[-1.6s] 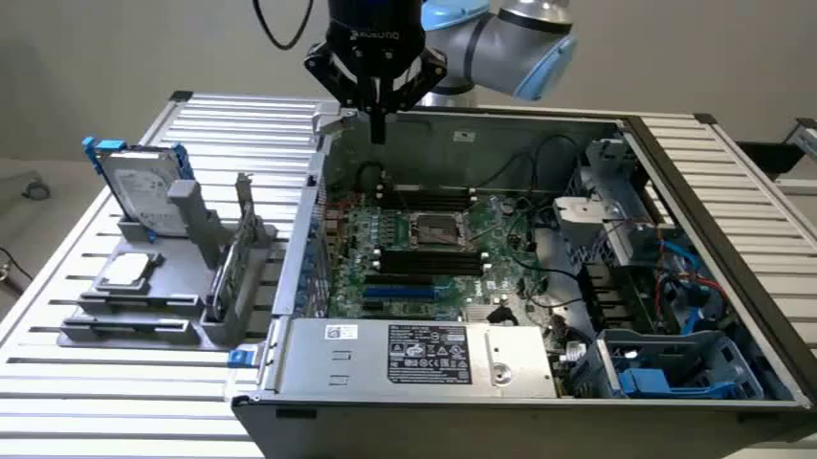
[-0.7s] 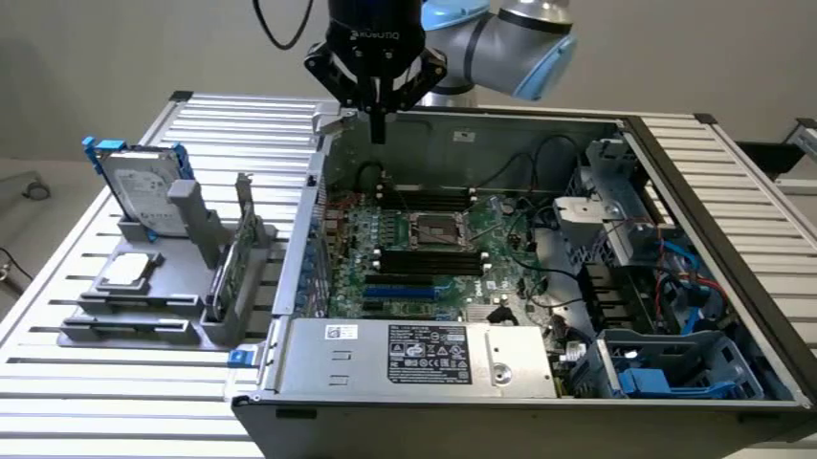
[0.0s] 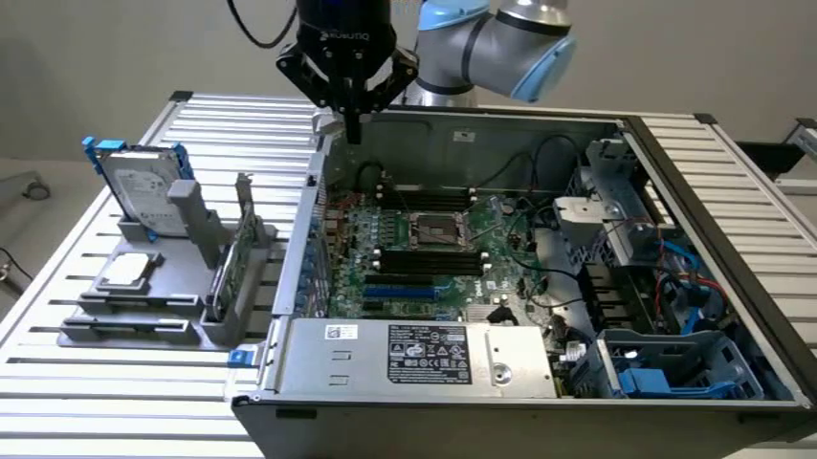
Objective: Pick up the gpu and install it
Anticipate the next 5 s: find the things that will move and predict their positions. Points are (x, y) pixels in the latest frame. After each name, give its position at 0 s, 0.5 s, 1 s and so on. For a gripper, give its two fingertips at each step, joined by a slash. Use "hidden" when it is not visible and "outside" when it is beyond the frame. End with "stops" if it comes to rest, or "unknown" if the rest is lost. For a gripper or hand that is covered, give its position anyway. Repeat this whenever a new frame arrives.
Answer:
gripper: (353, 139)/(353, 138) (332, 140)/(331, 140) (310, 143)/(309, 143) (288, 146)/(288, 146) (267, 149)/(267, 149) (246, 152)/(245, 152) (225, 155)/(224, 155) (214, 156)/(213, 156) stops

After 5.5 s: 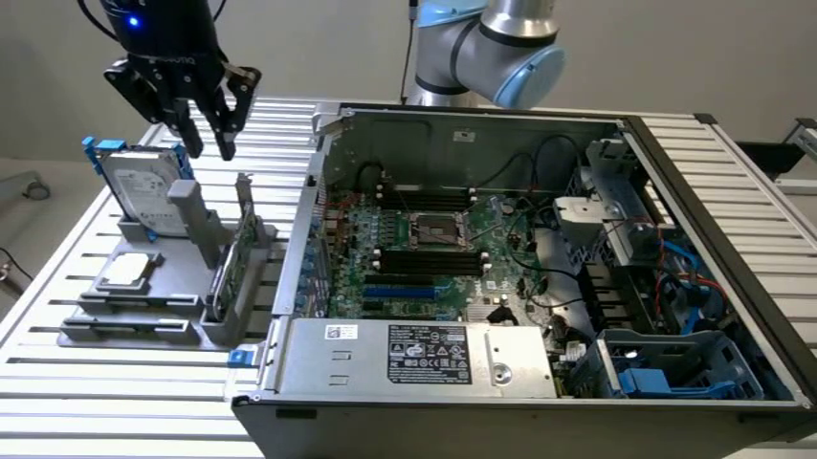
gripper: (226, 157)/(200, 155) (229, 168)/(198, 165) (229, 179)/(199, 176) (229, 189)/(199, 187) (230, 199)/(200, 197) (231, 208)/(201, 206) (232, 216)/(202, 215) (234, 222)/(204, 221) (236, 228)/(206, 227) (237, 233)/(208, 233) (239, 238)/(211, 238)

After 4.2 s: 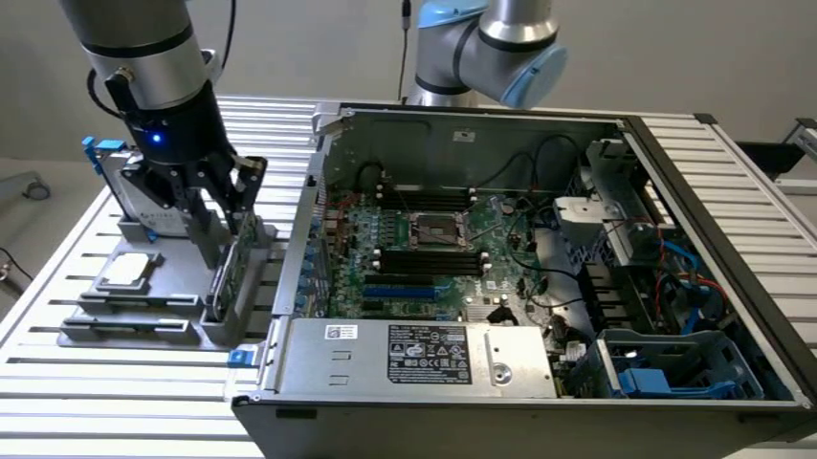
gripper: (236, 230)/(207, 229) (238, 235)/(209, 235) (240, 240)/(212, 240) (242, 245)/(214, 245) (243, 250)/(216, 250) (244, 256)/(217, 255) stops

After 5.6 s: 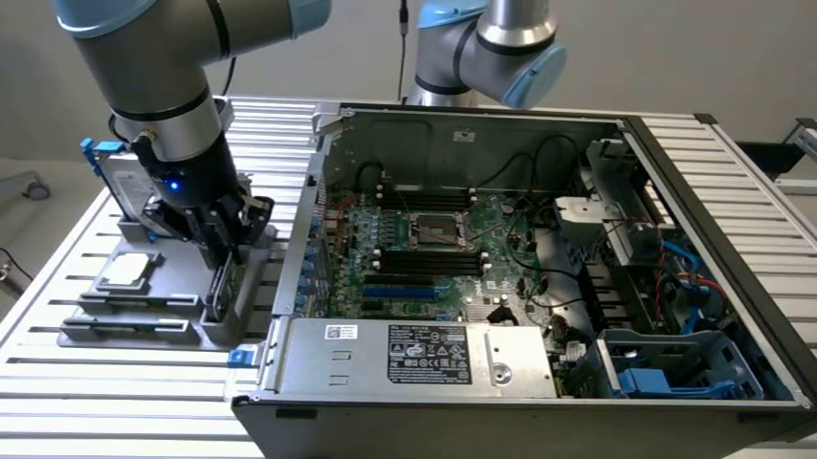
graphics card: (231, 260) (232, 261) (232, 261) (230, 258) (226, 250) (220, 239) (214, 225) (208, 212) (218, 197) (233, 183) (247, 168)
gripper: (241, 259)/(222, 258) (239, 259)/(225, 259) (239, 259)/(225, 258) (236, 253)/(222, 253) (232, 242)/(217, 241) (227, 229)/(212, 228) (222, 215)/(206, 214) (216, 200)/(199, 199) (216, 183)/(200, 183) (232, 166)/(214, 165) (249, 147)/(231, 146)

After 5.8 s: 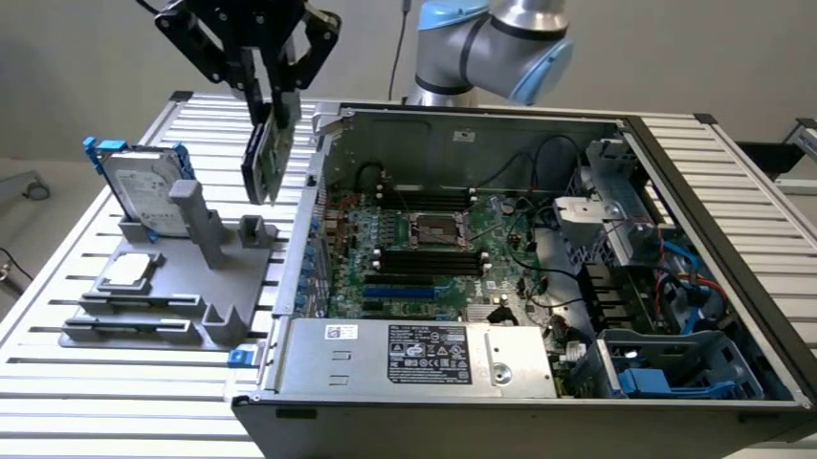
graphics card: (271, 144) (295, 147) (319, 150) (344, 157) (369, 163) (394, 168) (418, 174) (438, 180) (447, 185) (454, 190) (454, 191)
gripper: (282, 122)/(263, 121) (307, 122)/(288, 121) (332, 128)/(314, 127) (357, 135)/(339, 134) (381, 143)/(364, 141) (404, 149)/(387, 148) (426, 155)/(409, 154) (446, 161)/(430, 160) (455, 168)/(439, 167) (459, 174)/(443, 173) (459, 174)/(443, 173)

